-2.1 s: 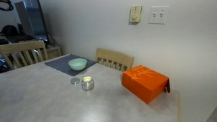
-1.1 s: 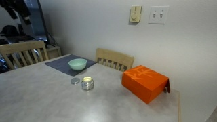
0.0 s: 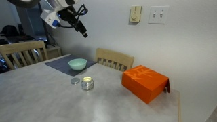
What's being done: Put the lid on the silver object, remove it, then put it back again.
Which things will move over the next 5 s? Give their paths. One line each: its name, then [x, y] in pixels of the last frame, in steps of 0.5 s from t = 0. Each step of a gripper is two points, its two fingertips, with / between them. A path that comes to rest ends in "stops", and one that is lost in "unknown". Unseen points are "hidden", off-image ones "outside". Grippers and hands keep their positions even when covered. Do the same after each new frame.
gripper: [86, 36]/[79, 31] [83, 44]/[77, 40] [72, 56]/[67, 51] [75, 71]/[70, 64] [74, 79]/[69, 72] [74, 82]/[69, 76] [71, 87]/[66, 82] [75, 82]/[69, 79] [78, 83]/[70, 78] stops

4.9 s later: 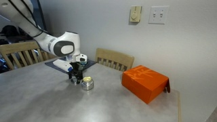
round silver lid: [75, 81] [76, 81] [76, 81] [75, 78] [76, 72] [81, 65] [85, 64] [85, 69] [84, 75] stops
gripper: [79, 83]/[71, 79] [80, 83]/[74, 79] [80, 82]/[74, 80] [79, 79]/[73, 77] [81, 71]/[76, 70] [85, 64]/[80, 63] [89, 64]/[85, 62] [88, 71]/[85, 67] [86, 78]/[83, 74] [86, 78]/[83, 74] [87, 76]/[84, 72]

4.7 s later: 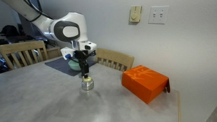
round silver lid: [83, 76] [85, 74] [86, 75] [87, 77] [88, 79] [88, 78] [89, 78] [88, 77] [86, 77] [84, 77] [84, 77]
gripper: [86, 77]/[83, 73] [88, 75]/[85, 71] [90, 78]/[88, 73] [91, 81]/[88, 76] [91, 81]/[88, 76] [92, 80]/[89, 75] [92, 79]/[89, 75] [91, 79]/[88, 75] [89, 79]/[86, 74] [87, 79]/[84, 74] [87, 78]/[84, 74]

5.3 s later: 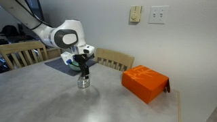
round silver lid: [84, 77] [83, 76] [83, 76] [83, 76] [82, 78] [81, 77] [81, 72] [80, 74] [80, 76] [80, 78] [80, 78]
gripper: [87, 78]/[84, 74] [87, 78]/[84, 74] [87, 77]/[83, 74] [86, 77]/[83, 74] [85, 79]/[82, 75] [83, 78]/[80, 74] [84, 73]/[81, 69] [83, 76]/[80, 71] [83, 78]/[80, 74] [82, 80]/[79, 75] [83, 80]/[80, 76]

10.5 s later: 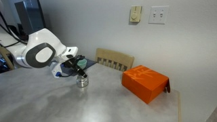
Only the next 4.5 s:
gripper: [86, 76]/[82, 73] [85, 77]/[81, 73] [84, 76]/[80, 73] [84, 74]/[80, 71] [83, 77]/[79, 73] [83, 77]/[80, 74] [84, 78]/[81, 74] [85, 79]/[81, 75] [86, 79]/[82, 75] [81, 77]/[77, 72]

